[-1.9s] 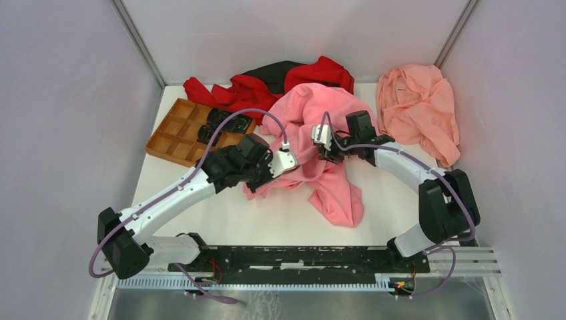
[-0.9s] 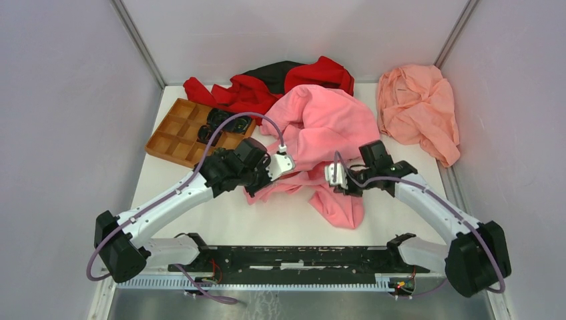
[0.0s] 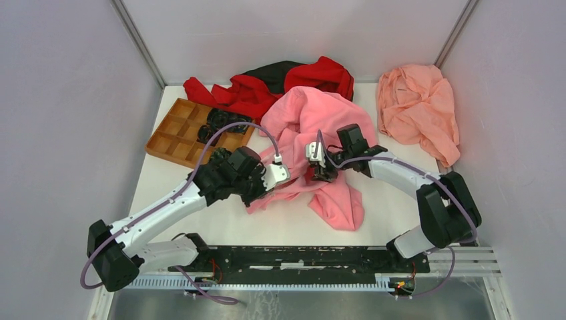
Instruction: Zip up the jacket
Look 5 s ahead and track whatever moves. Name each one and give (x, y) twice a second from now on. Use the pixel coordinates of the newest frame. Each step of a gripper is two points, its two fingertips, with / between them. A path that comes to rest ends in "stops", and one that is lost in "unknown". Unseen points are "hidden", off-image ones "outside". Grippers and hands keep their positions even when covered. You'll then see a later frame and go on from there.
robot's left gripper: (263, 196)/(263, 196) (277, 200)/(277, 200) (297, 201)/(297, 201) (302, 200)/(302, 200) stops
robot's right gripper: (311, 178)/(310, 167) (317, 175)/(315, 161) (310, 208)/(308, 195) (305, 201)/(304, 187) (307, 198)/(306, 183) (302, 200)/(302, 194) (306, 199)/(306, 197) (305, 201)/(305, 197) (305, 198)/(305, 195) (308, 192)/(308, 192) (308, 192)/(308, 192)

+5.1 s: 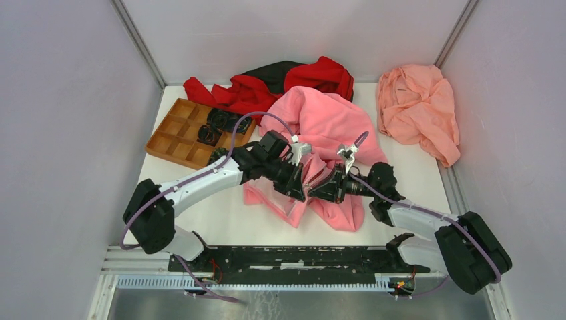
robot's right gripper: (308, 193)/(308, 192) (308, 193)/(308, 193) (307, 194)/(307, 193) (307, 195)/(307, 194) (310, 191)/(310, 191) (314, 183)/(314, 183) (306, 169)/(306, 169) (311, 174)/(311, 174) (306, 191)/(306, 180) (312, 184)/(313, 163) (308, 204)/(311, 188)

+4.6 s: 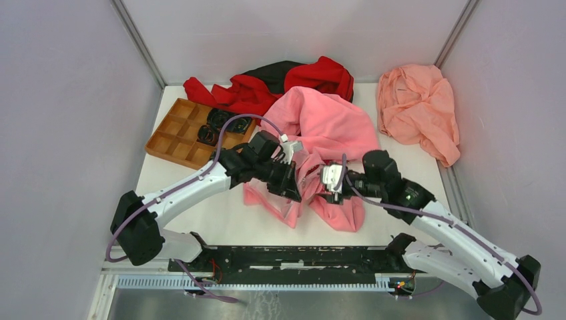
robot's right gripper: (316, 193)/(317, 174) (304, 201)/(307, 185) (295, 197)/(299, 185) (298, 187)/(301, 180) (300, 185)/(304, 178) (297, 186)/(302, 177) (301, 183)/(304, 177) (300, 184)/(305, 176) (296, 187)/(301, 177) stops

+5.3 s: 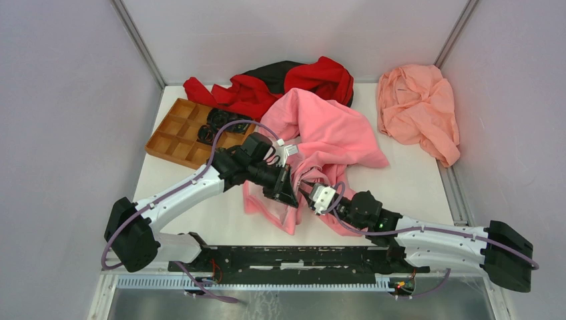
pink jacket: (314, 159) (314, 159) (314, 159) (314, 159) (314, 159) (315, 160) (315, 160) (315, 160) (314, 160) (308, 165) (300, 175)
robot's left gripper: (297, 206)/(297, 206) (297, 206)/(297, 206) (297, 206)/(297, 206) (297, 206)/(297, 206) (297, 206)/(297, 206) (294, 206)/(294, 206) (297, 203)/(297, 203) (294, 209)/(294, 209) (284, 198)/(284, 198) (267, 156)/(267, 156) (278, 169)/(278, 169)
robot's right gripper: (298, 187)/(301, 180) (299, 185)/(302, 180) (300, 183)/(302, 179) (300, 182)/(301, 179) (298, 181)/(298, 180) (300, 177)/(300, 177) (309, 167)/(309, 167) (307, 175)/(307, 175) (307, 151)/(307, 151) (304, 136)/(304, 136) (329, 170)/(329, 170)

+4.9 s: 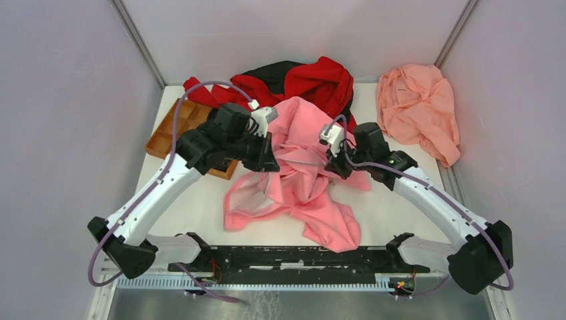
robot's left gripper: (278, 168)/(278, 168) (275, 156)/(275, 156) (260, 125)/(260, 125) (256, 162)/(256, 162) (244, 143)/(244, 143) (241, 156)/(241, 156) (244, 159)/(244, 159) (250, 161)/(250, 161) (271, 176)/(271, 176) (277, 192)/(277, 192) (277, 210)/(283, 210)
robot's right gripper: (326, 166)/(326, 166) (332, 157)/(332, 157) (335, 112)/(335, 112) (342, 182)/(342, 182) (358, 125)/(358, 125) (355, 180)/(355, 180) (378, 141)/(378, 141) (382, 142)/(382, 142) (372, 145)/(382, 125) (345, 185)/(340, 157) (314, 194)/(306, 167)

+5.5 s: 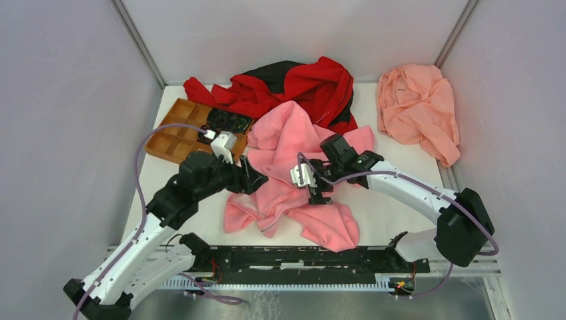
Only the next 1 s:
robot's left gripper: (252, 173)/(267, 177) (242, 158)/(258, 164) (220, 128)/(237, 134)
robot's right gripper: (309, 202)/(302, 176) (334, 150)/(346, 124) (360, 95)/(391, 76)

